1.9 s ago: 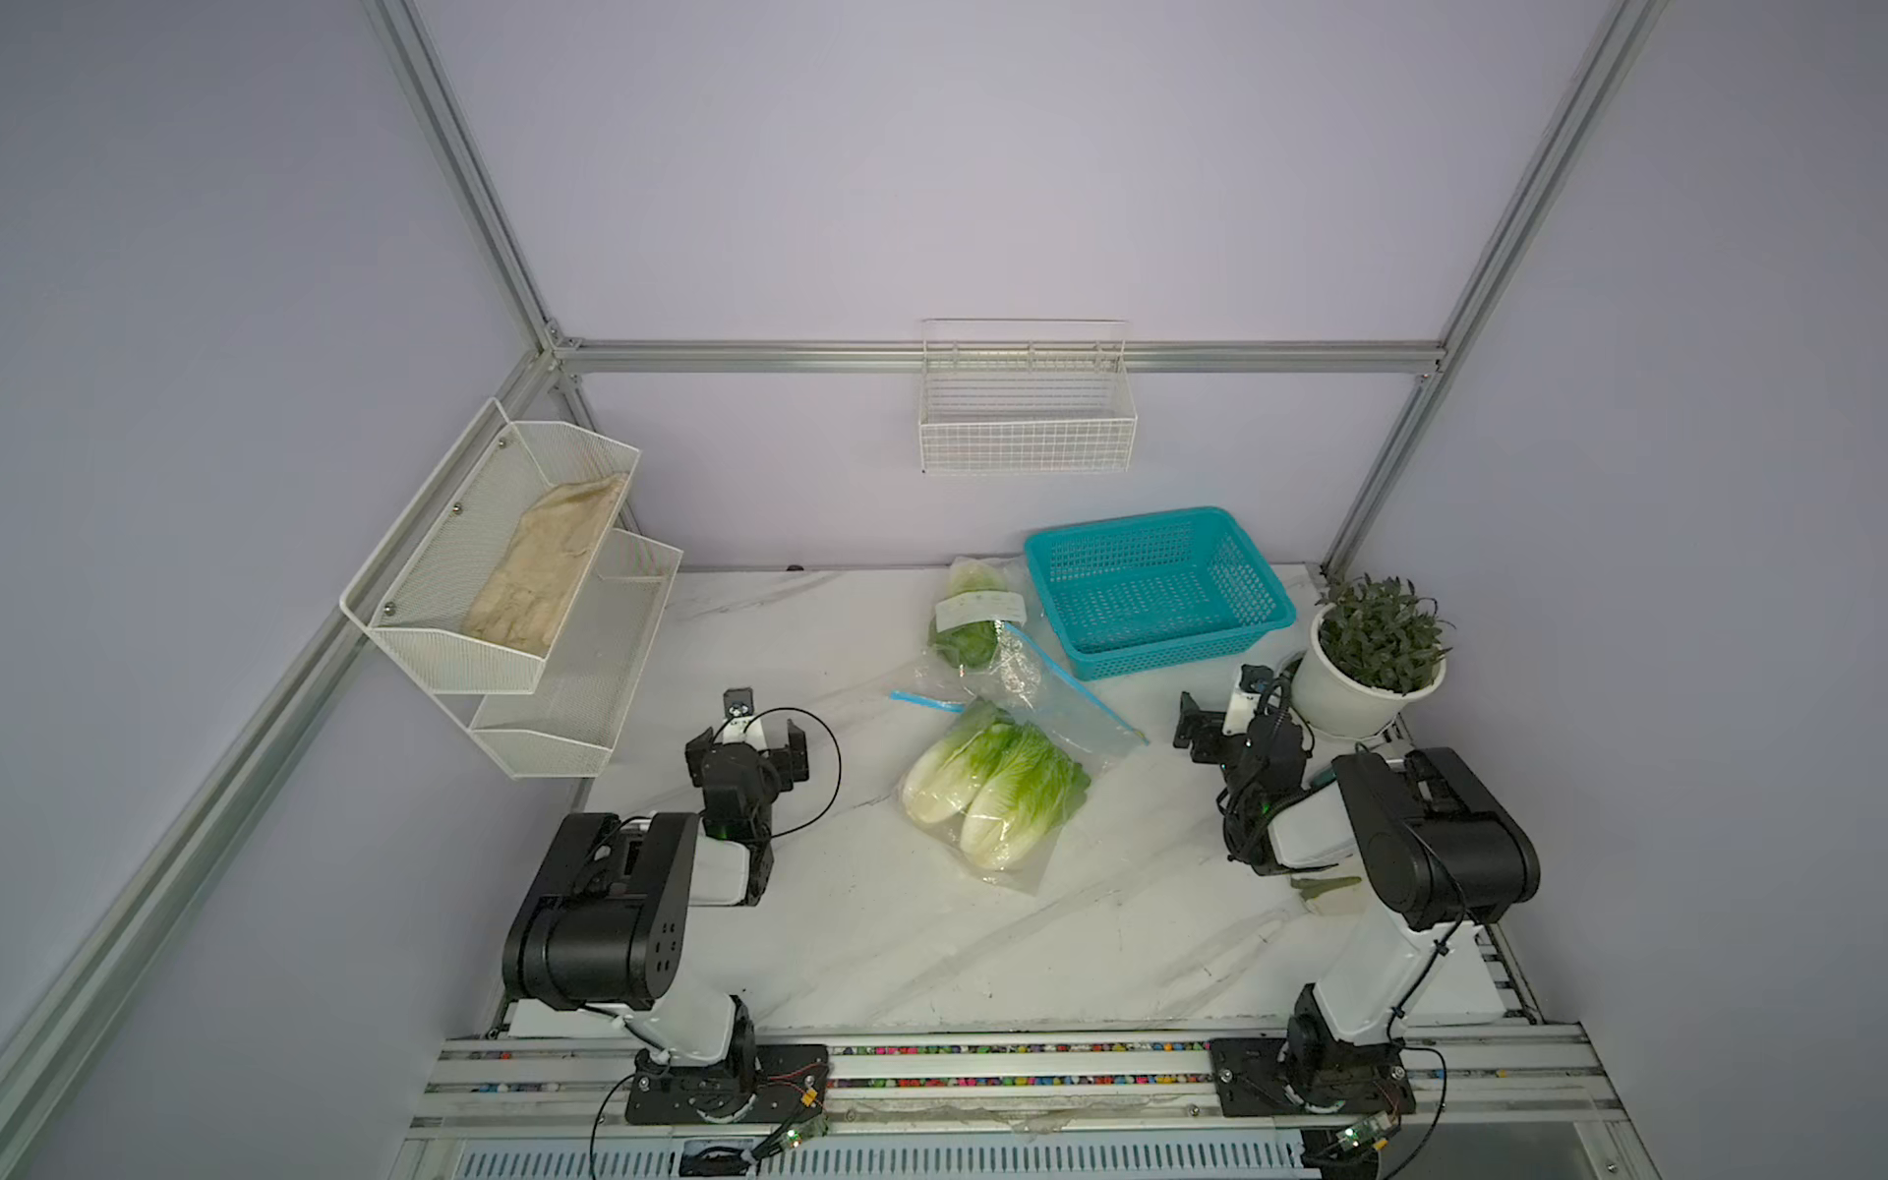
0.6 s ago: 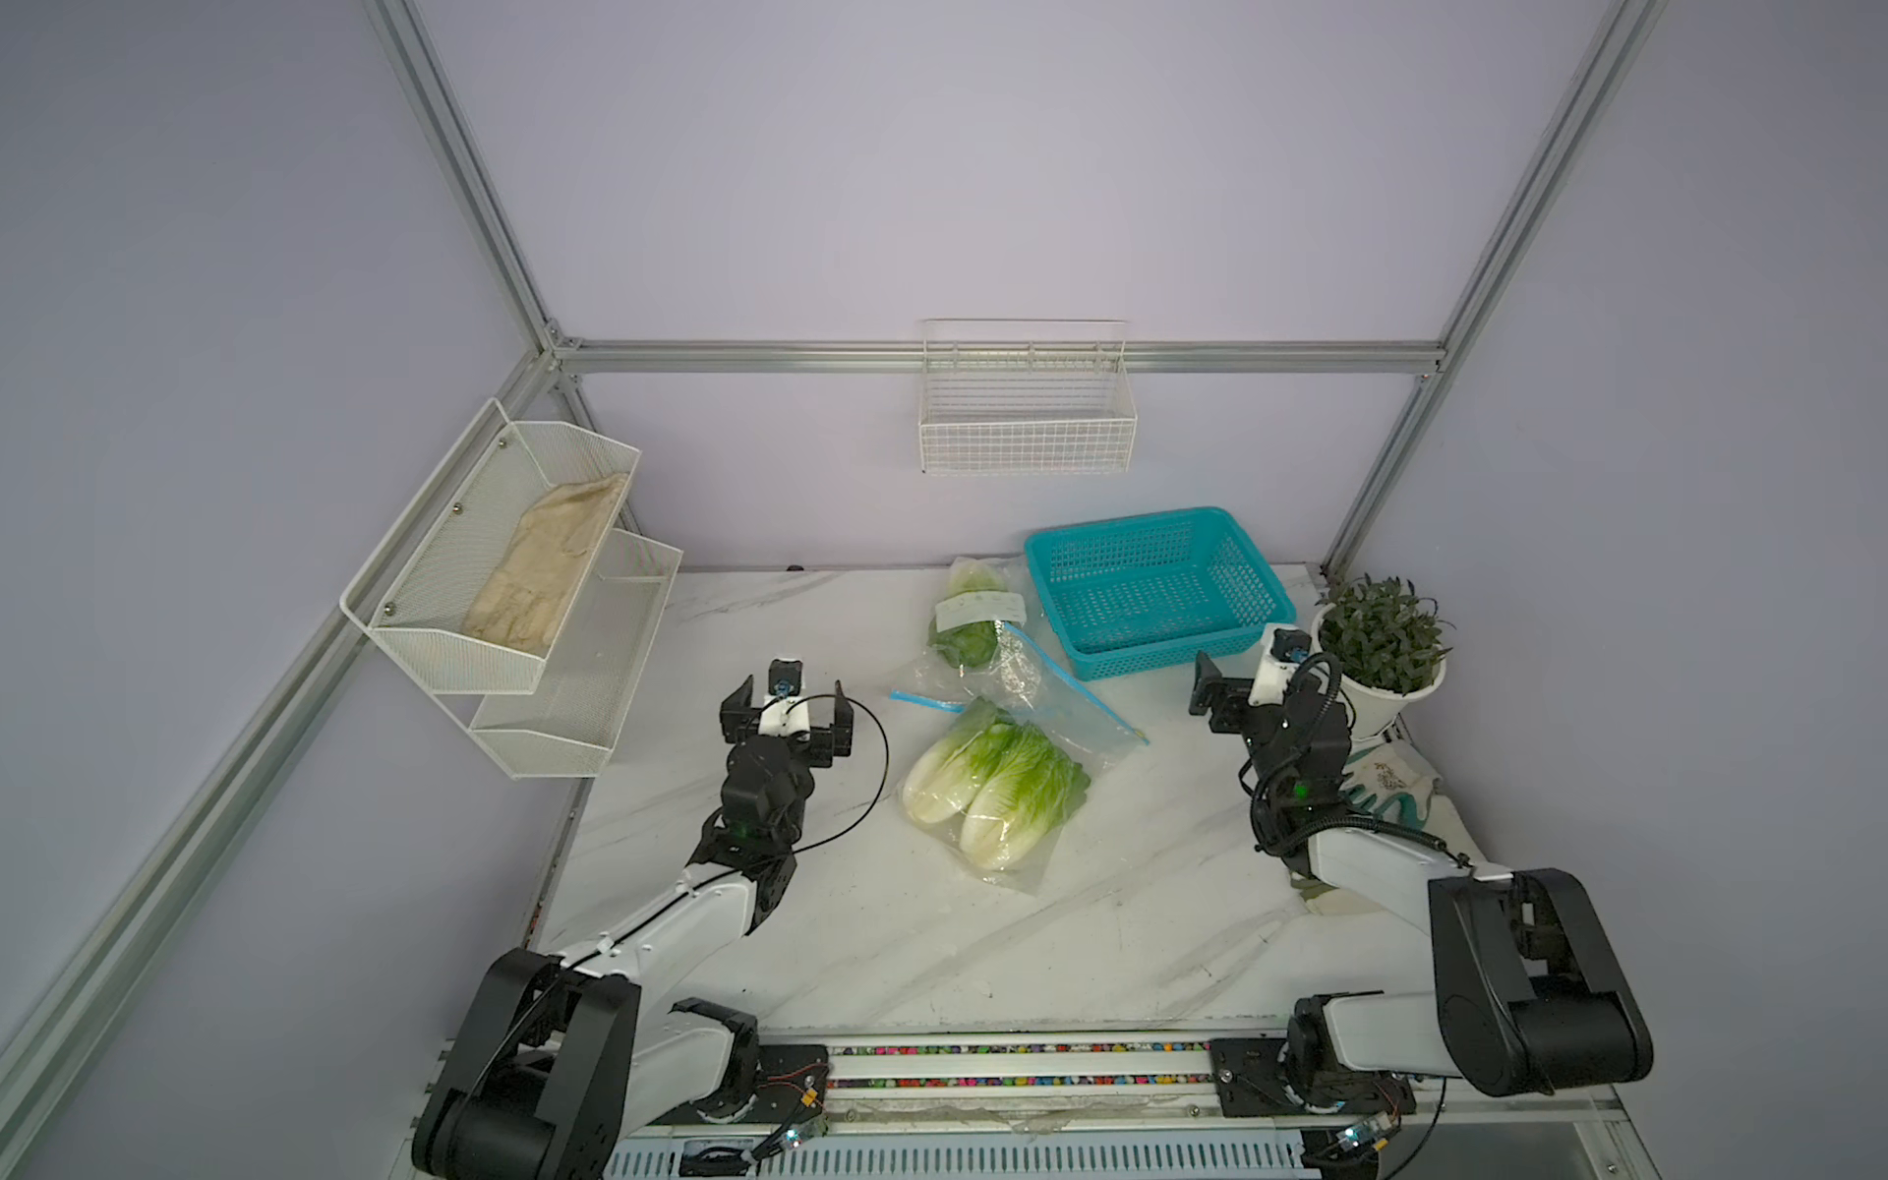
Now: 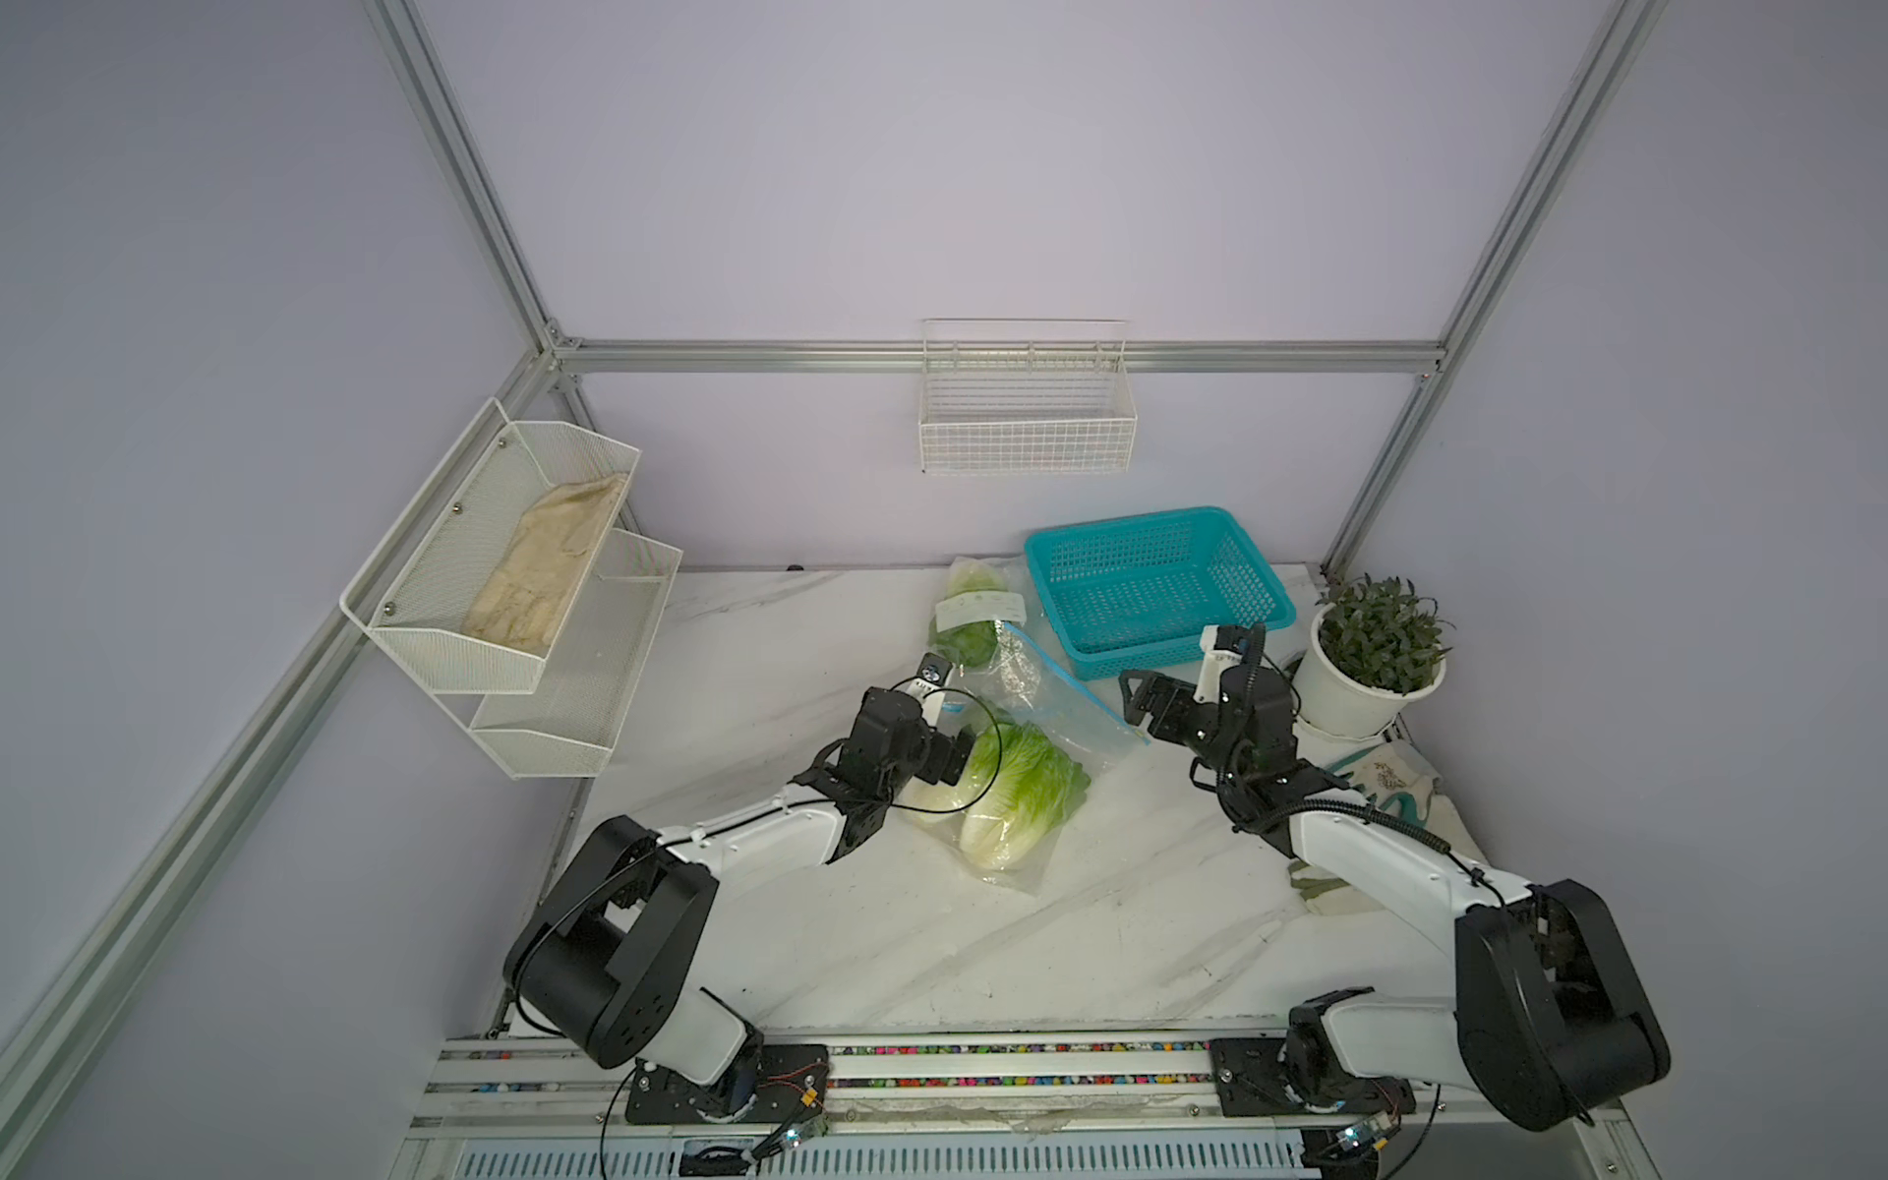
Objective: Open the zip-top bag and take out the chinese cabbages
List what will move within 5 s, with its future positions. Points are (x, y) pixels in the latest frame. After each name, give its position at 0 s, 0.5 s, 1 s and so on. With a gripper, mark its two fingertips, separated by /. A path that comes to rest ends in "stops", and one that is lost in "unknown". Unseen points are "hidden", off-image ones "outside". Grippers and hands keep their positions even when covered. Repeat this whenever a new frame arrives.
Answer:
robot's left gripper: (903, 695)/(967, 727) (949, 721)/(967, 731) (955, 720)/(960, 722) (944, 710)/(971, 724) (891, 638)/(962, 665) (946, 544)/(1007, 595) (1001, 573)/(1034, 638) (1030, 618)/(1041, 645) (1033, 636)/(1034, 638) stops
robot's right gripper: (1126, 674)/(1181, 691) (1105, 669)/(1155, 694) (1135, 713)/(1170, 751) (1128, 737)/(1129, 739) (1092, 691)/(1094, 691) (1074, 669)/(1076, 667) (1075, 663)/(1076, 662) (1085, 653)/(1086, 651) (1088, 658)/(1103, 641) (1078, 651)/(1095, 627) (1078, 643)/(1085, 634)

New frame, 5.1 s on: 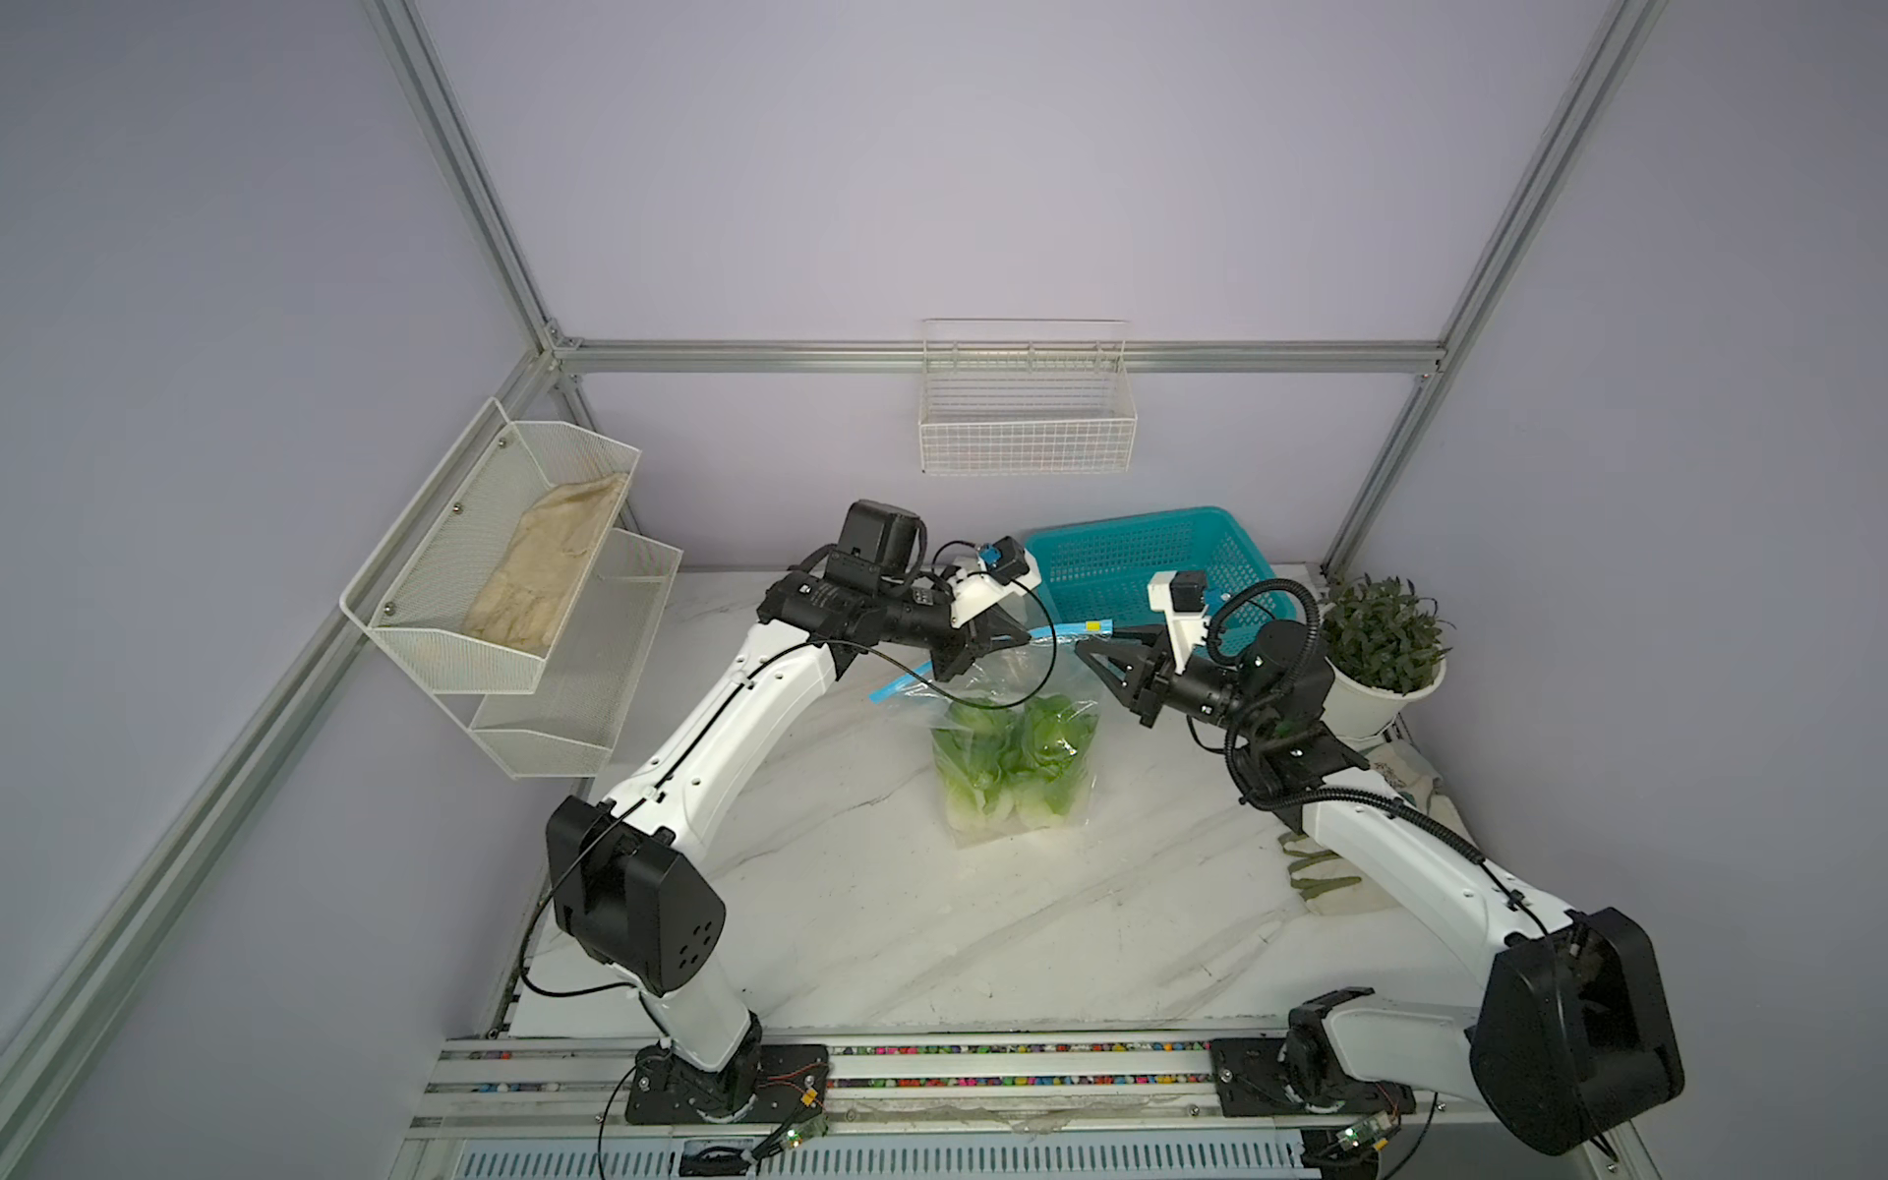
robot's left gripper: (1028, 635)/(1028, 636) (1022, 605)/(1036, 657) (1059, 585)/(1076, 653) (1078, 610)/(1089, 658) (1086, 631)/(1091, 654) (1088, 639)/(1089, 643) (1085, 635)/(1086, 638) (1066, 620)/(1070, 637) (1076, 616)/(1083, 645) (1089, 630)/(1090, 639) (1083, 630)/(1085, 635)

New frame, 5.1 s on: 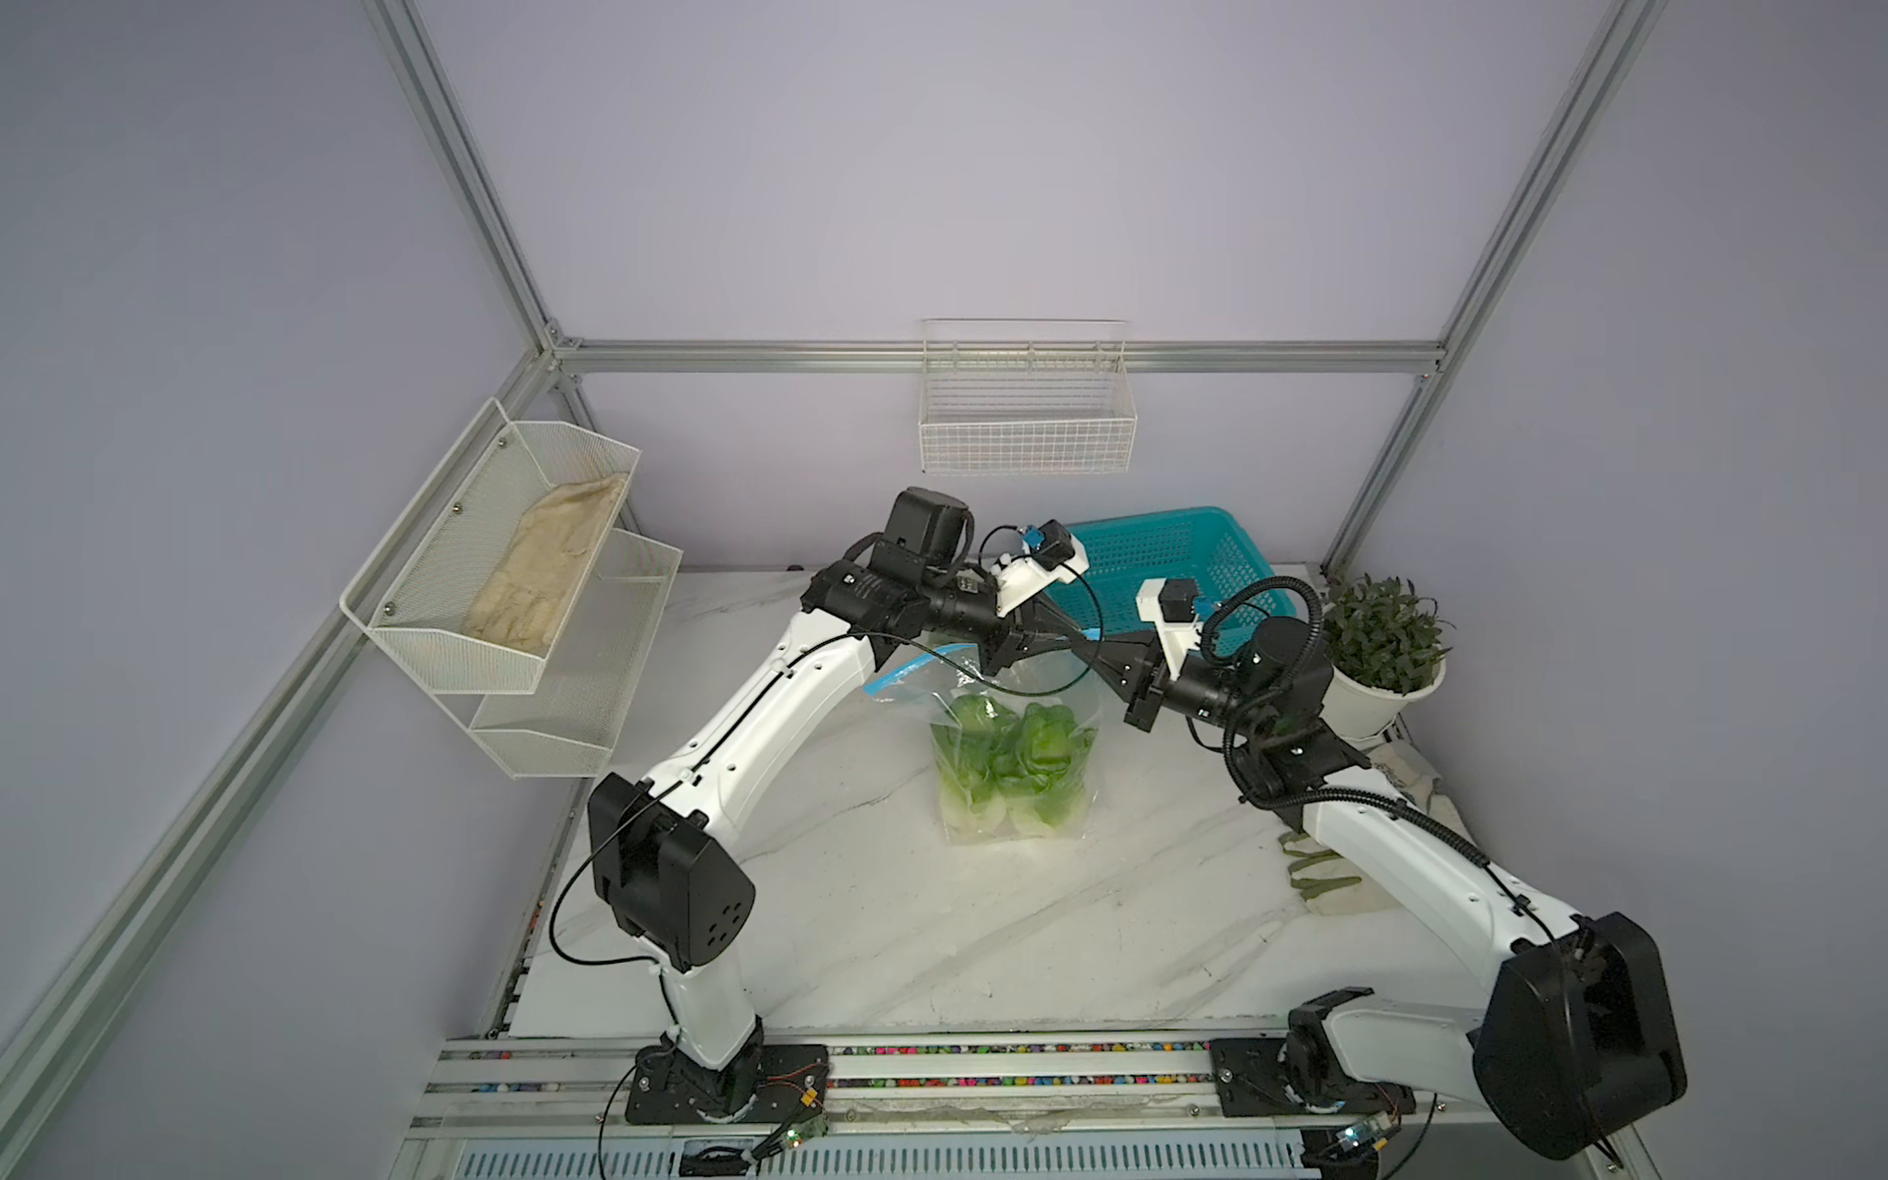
clear zip-top bag of chinese cabbages: (1003, 726) (1006, 723) (1014, 715) (1027, 705) (1036, 702) (1042, 699) stops
robot's left gripper: (1081, 631)/(1081, 636) (1057, 631)/(1058, 635) (1014, 639)/(1016, 644) (975, 668)/(977, 672) (951, 691)/(953, 695) (966, 694)/(968, 698) (969, 672)/(972, 677) (974, 656)/(978, 661) (981, 692)/(985, 699) (993, 707)/(996, 714) (999, 724)/(1002, 731)
robot's right gripper: (1078, 643)/(1079, 642) (1079, 640)/(1079, 639) (1087, 621)/(1088, 620) (1103, 607)/(1104, 606) (1110, 599)/(1111, 598) (1111, 603)/(1112, 602) (1109, 603)/(1112, 600) (1142, 592)/(1163, 597) (1076, 617)/(1094, 643) stops

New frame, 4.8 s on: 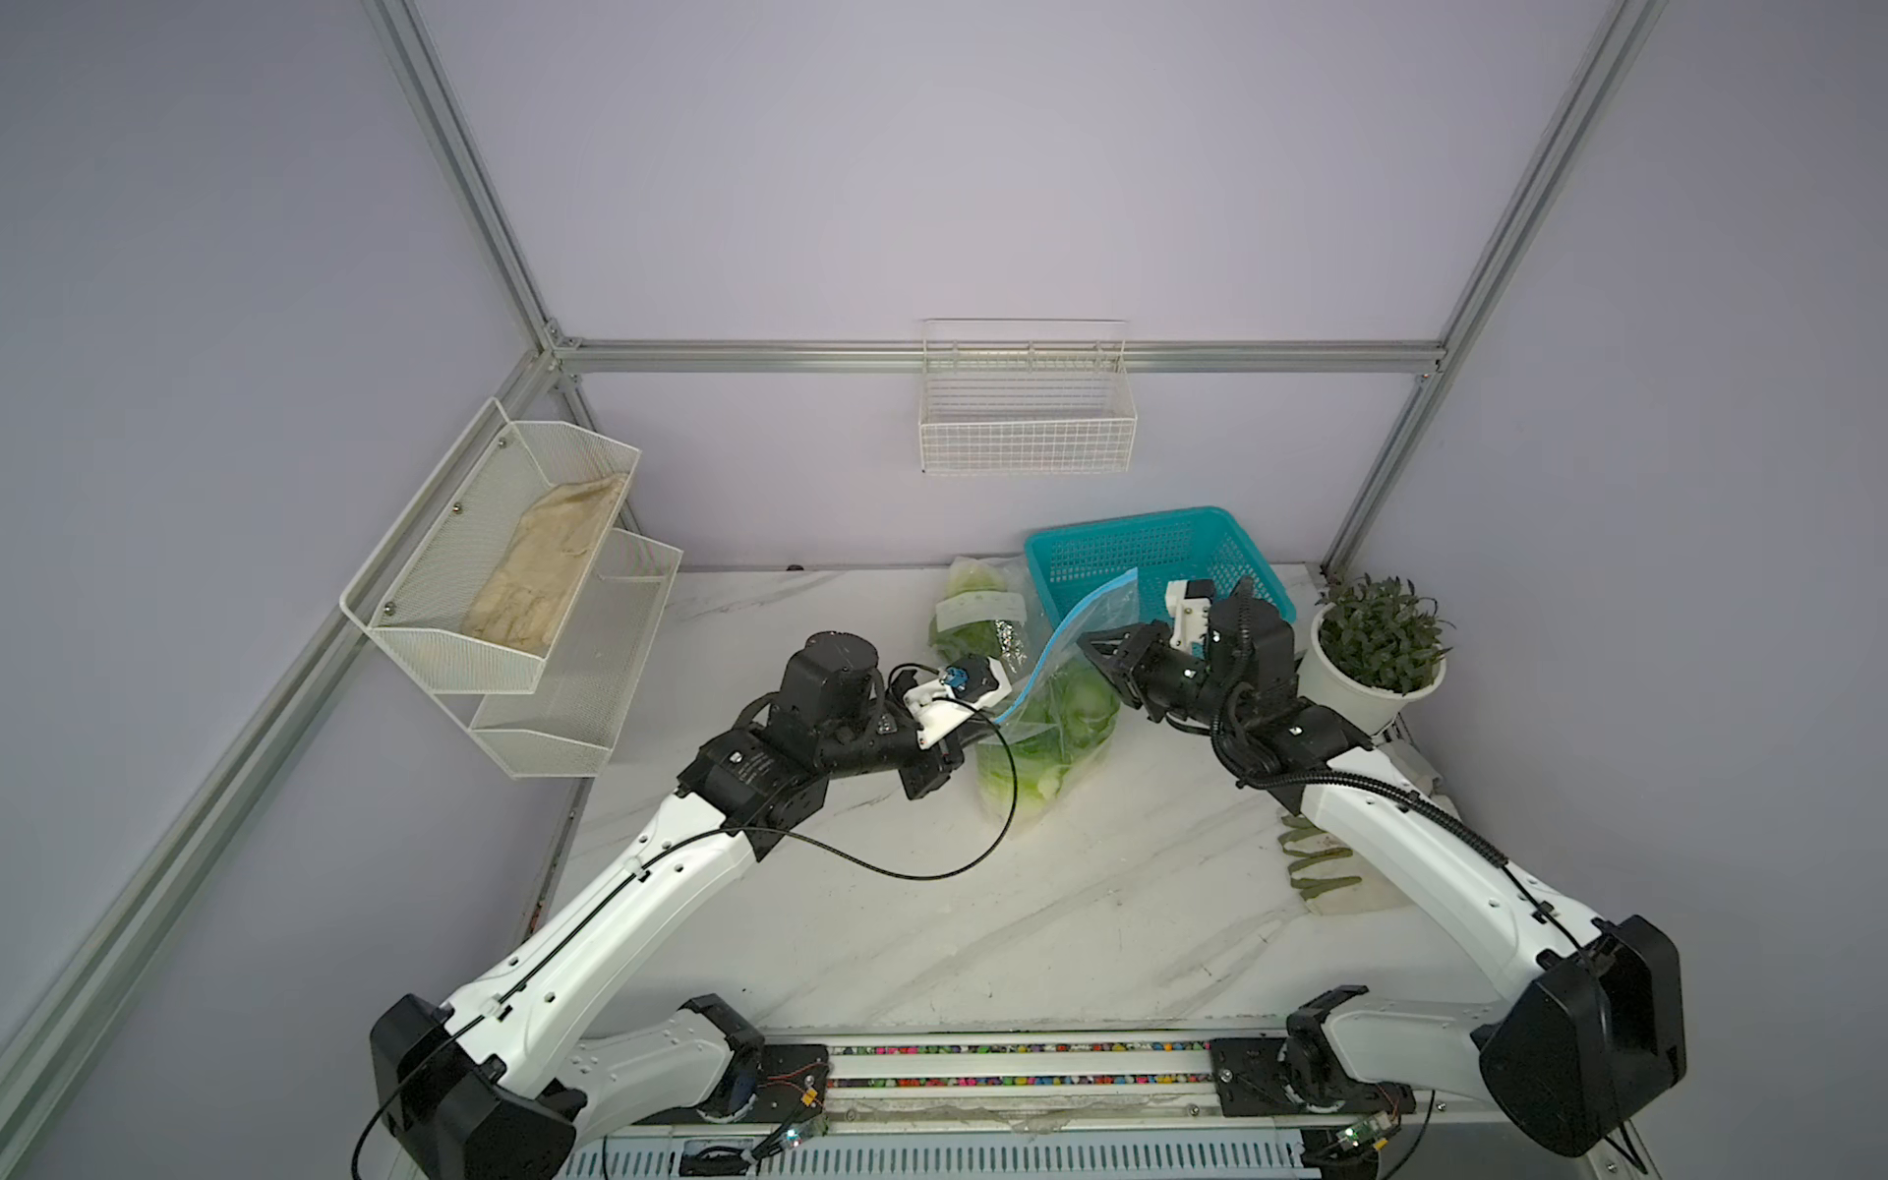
robot's right gripper: (1081, 638)/(1088, 650) (1081, 615)/(1094, 638) (1068, 637)/(1076, 648) (1066, 631)/(1079, 647) (1069, 598)/(1077, 608) (1072, 610)/(1074, 613) (1080, 618)/(1087, 624) (1079, 590)/(1095, 605) (1085, 606)/(1092, 612) (1076, 607)/(1094, 623) (1071, 668)/(1089, 678)

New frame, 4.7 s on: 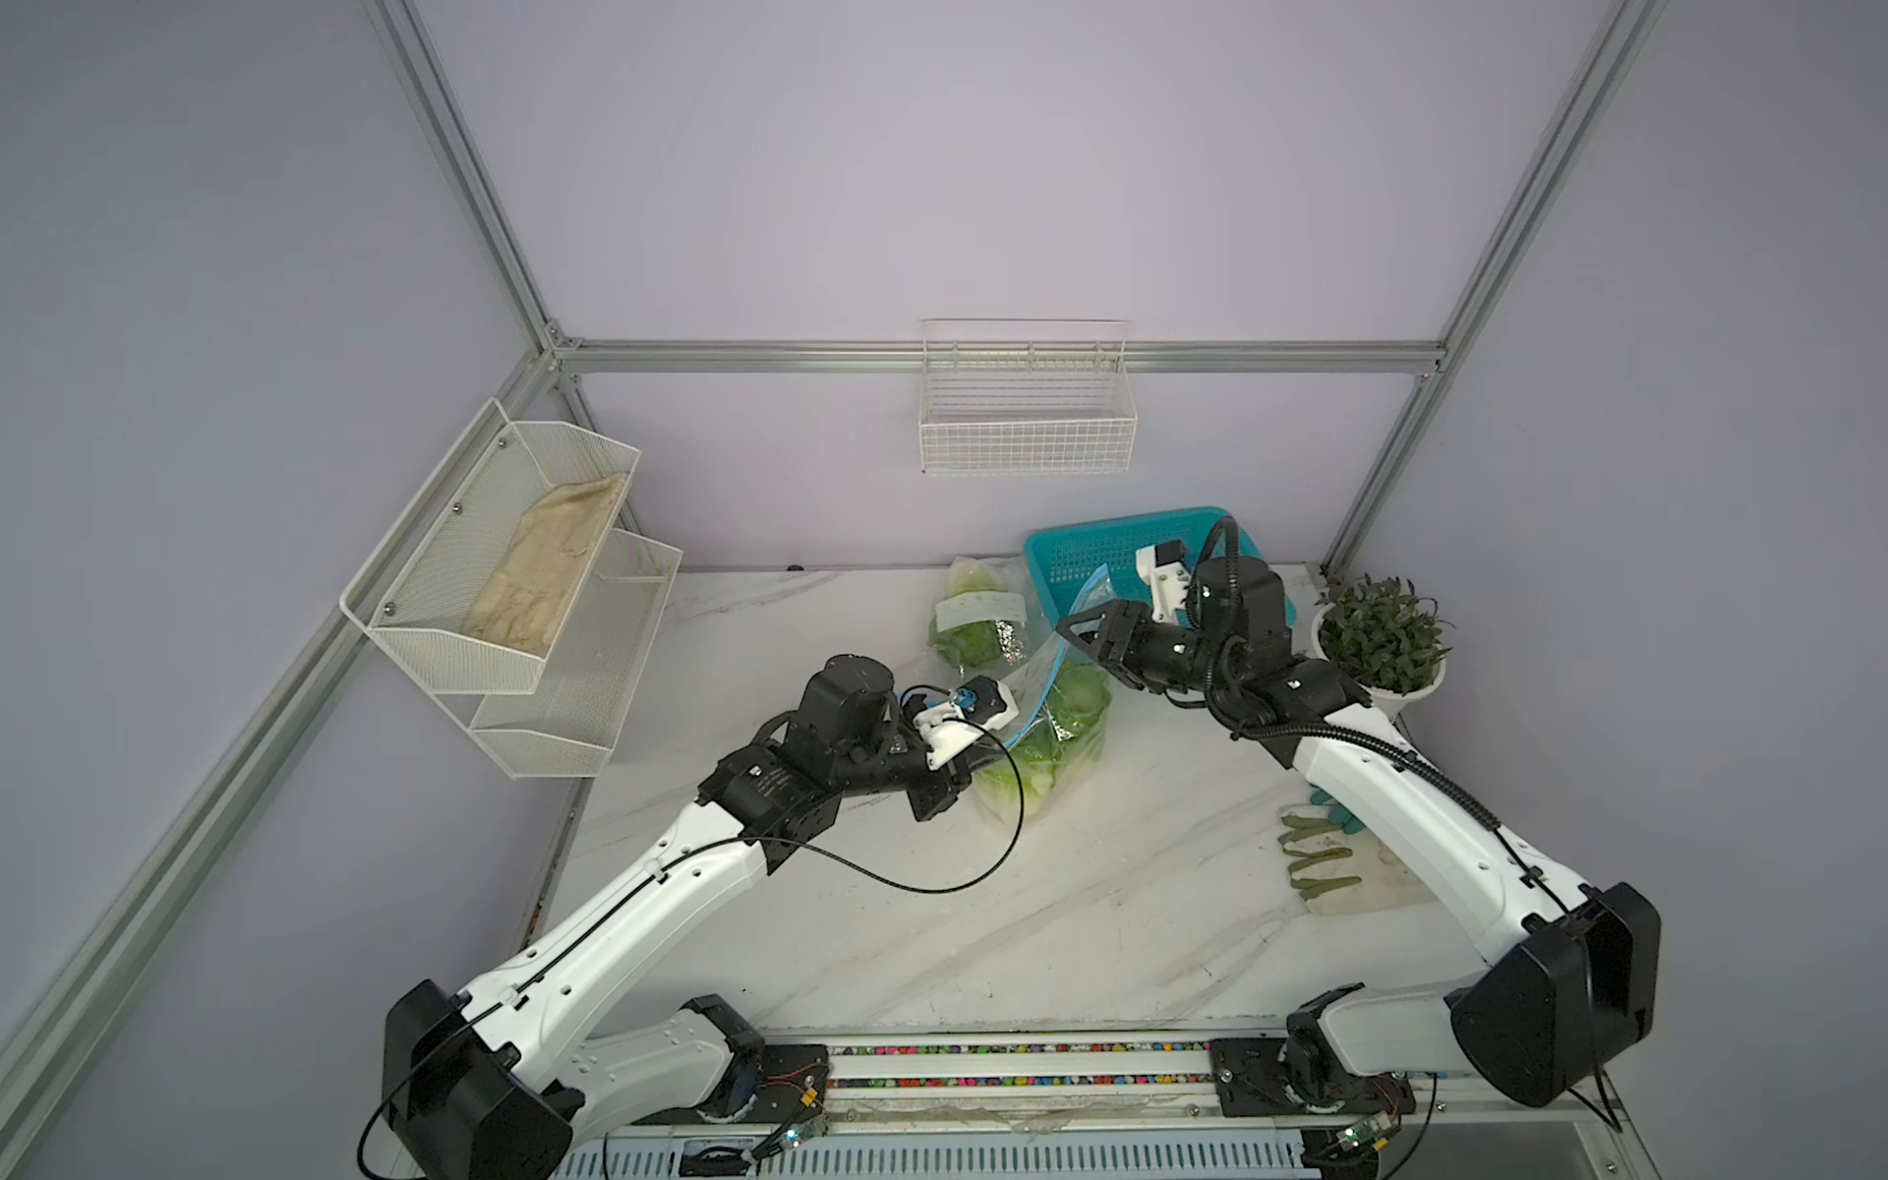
robot's left gripper: (1000, 746)/(1003, 754) (1006, 747)/(1009, 754) (1007, 760)/(1009, 767) (1000, 744)/(1015, 787) (977, 663)/(1023, 716) (1008, 644)/(1052, 663) (1048, 647)/(1051, 648) stops
robot's right gripper: (1058, 626)/(1077, 641) (1083, 640)/(1104, 657) (1075, 570)/(1098, 592) (1074, 568)/(1077, 571) (1060, 564)/(1062, 565) (1055, 567)/(1056, 568) (1054, 569)/(1055, 570) (1063, 567)/(1078, 579) (1074, 582)/(1090, 592) (1049, 620)/(1059, 624) (1044, 624)/(1062, 631)

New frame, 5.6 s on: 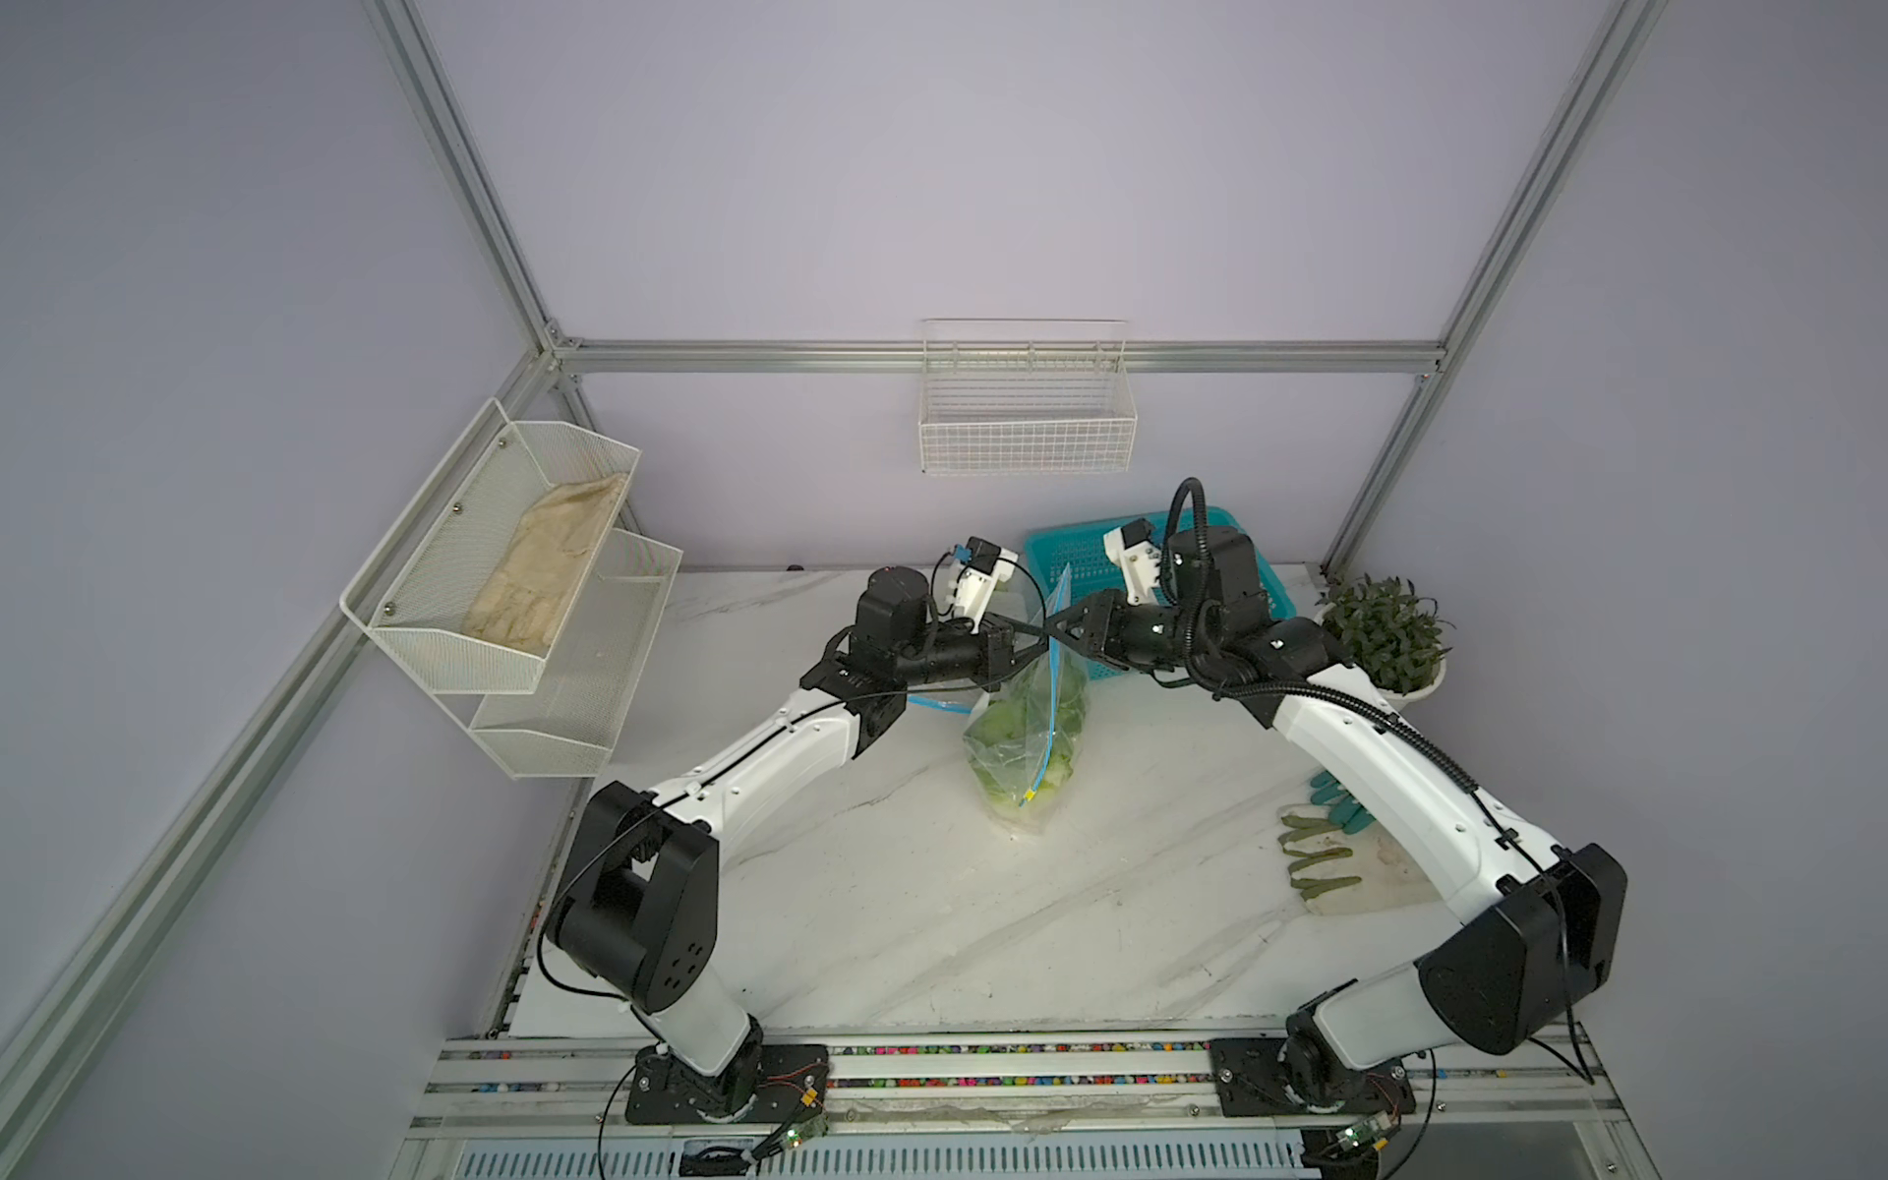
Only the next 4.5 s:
robot's left gripper: (1056, 638)/(1057, 639) (1028, 636)/(1053, 649) (1020, 632)/(1041, 645) (1029, 636)/(1041, 645) (1033, 641)/(1036, 643) (1030, 639)/(1035, 643) (956, 617)/(990, 632) (967, 659)/(997, 667) (1000, 647)/(1002, 649) (1008, 658)/(1009, 658)

